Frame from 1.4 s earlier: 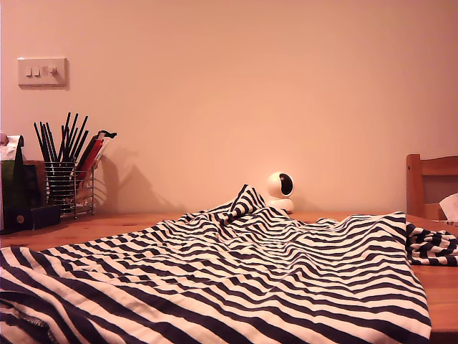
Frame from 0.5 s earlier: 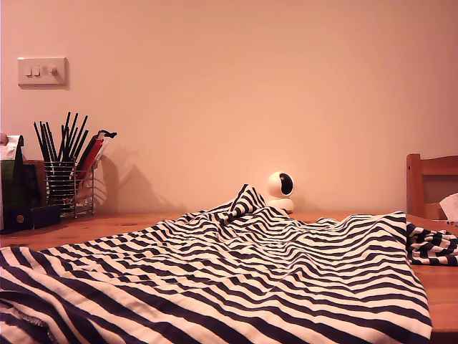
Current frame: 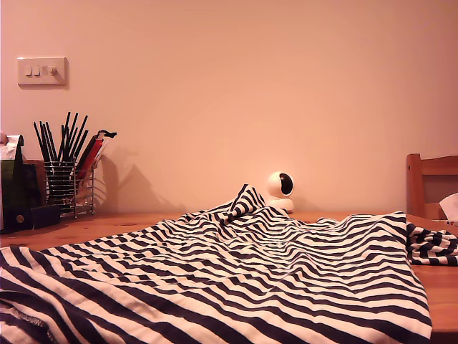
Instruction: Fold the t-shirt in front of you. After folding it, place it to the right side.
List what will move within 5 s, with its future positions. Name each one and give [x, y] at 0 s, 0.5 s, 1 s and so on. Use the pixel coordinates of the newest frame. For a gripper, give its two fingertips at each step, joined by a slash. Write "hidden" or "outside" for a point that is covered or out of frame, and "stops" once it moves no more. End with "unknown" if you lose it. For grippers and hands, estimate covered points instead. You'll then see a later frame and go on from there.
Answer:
robot's left gripper: outside outside outside outside outside outside outside outside [2, 264]/[3, 263] [16, 257]/[17, 257] [16, 257]/[17, 257]
robot's right gripper: outside [457, 129]/outside [431, 146]/[443, 162] [420, 146]/[435, 167] [416, 146]/[431, 168] [416, 146]/[431, 168] [422, 154]/[440, 178] [442, 174]/outside [439, 208]/outside [404, 317]/[440, 343] [389, 330]/outside

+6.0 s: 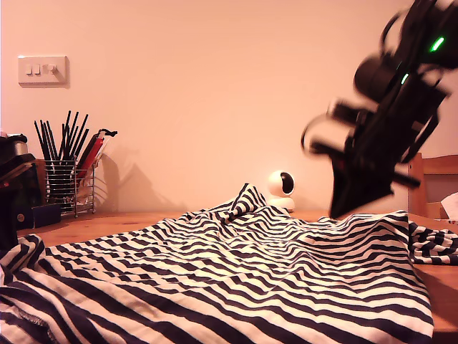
black and white striped t-shirt: [229, 276] [229, 277] [224, 275] [221, 274] [220, 274] [220, 274] [219, 271] stops
robot's left gripper: [16, 257]/[17, 257] [12, 259]/[14, 258] [8, 261]/[10, 260] [3, 263]/[4, 262] [7, 261]/[8, 261] [15, 257]/[16, 257] stops
robot's right gripper: [332, 217]/[332, 217] [360, 243]/[361, 243] [320, 241]/[321, 241] [305, 233]/[305, 233] [308, 211]/[309, 211] [308, 228]/[308, 228] [310, 256]/[311, 256] [299, 245]/[299, 245] [302, 238]/[306, 238] [300, 155]/[308, 156] [277, 129]/[284, 130]

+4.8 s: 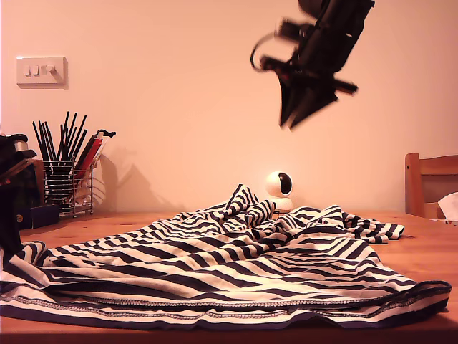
black and white striped t-shirt: [218, 268] [218, 268] [218, 268] [218, 268] [218, 268] [218, 268] [218, 268] [217, 268] [223, 264] [226, 230] [229, 197]
robot's left gripper: [18, 256]/[19, 255] [18, 256]/[19, 255] [19, 255]/[20, 254] [19, 255]/[20, 254] [20, 254]/[21, 254] [20, 254]/[21, 254] [20, 254]/[21, 254] [20, 254]/[21, 254] [4, 249]/[5, 249] outside outside
robot's right gripper: [280, 126]/[287, 128] [300, 143]/[308, 144] [357, 198]/[368, 201] [399, 212]/[428, 218] [415, 261]/[447, 268] [418, 297]/[451, 304] [404, 297]/[428, 305] [394, 305]/[397, 306] [438, 298]/[441, 298] outside outside

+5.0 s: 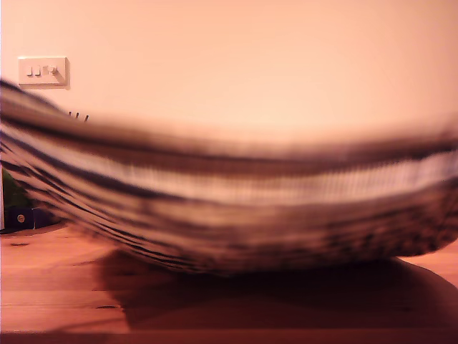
black and white striped t-shirt: [229, 197] [228, 141] [227, 128] [221, 133] [217, 132] [214, 133] [221, 143] [227, 154] [229, 170] [226, 173] [220, 176]

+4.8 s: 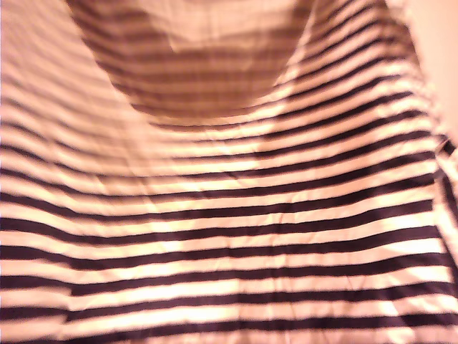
black and white striped t-shirt: [222, 176] [218, 178] [214, 183] [213, 183] [213, 184] [215, 188] [218, 191] [213, 207] [212, 227] [214, 227] [216, 244]
robot's left gripper: outside outside outside outside outside outside outside outside [98, 65]/[99, 65] [97, 61]/[98, 61] [99, 104]/[100, 104]
robot's right gripper: outside outside outside outside outside [344, 15]/[345, 15] outside [343, 32]/[345, 32] [331, 84]/[333, 84] [329, 75]/[331, 74] [330, 119]/[331, 119]

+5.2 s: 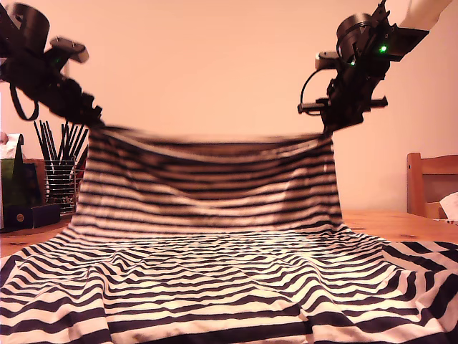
black and white striped t-shirt: [217, 251] [215, 251] [214, 242] [216, 241] [219, 233] [223, 234] [226, 253] [229, 273] [229, 280] [229, 284] [229, 287]
robot's left gripper: [97, 120]/[98, 121] [85, 121]/[86, 121] [65, 131]/[66, 131] [66, 93]/[66, 93] [41, 122]/[42, 121] outside outside outside outside outside outside/[1, 170]
robot's right gripper: [329, 132]/[331, 132] [333, 149]/[334, 149] [348, 116]/[350, 116] [355, 124]/[356, 124] [386, 122]/[388, 122] [441, 104]/[444, 104] outside outside outside outside [431, 162]/[456, 169]

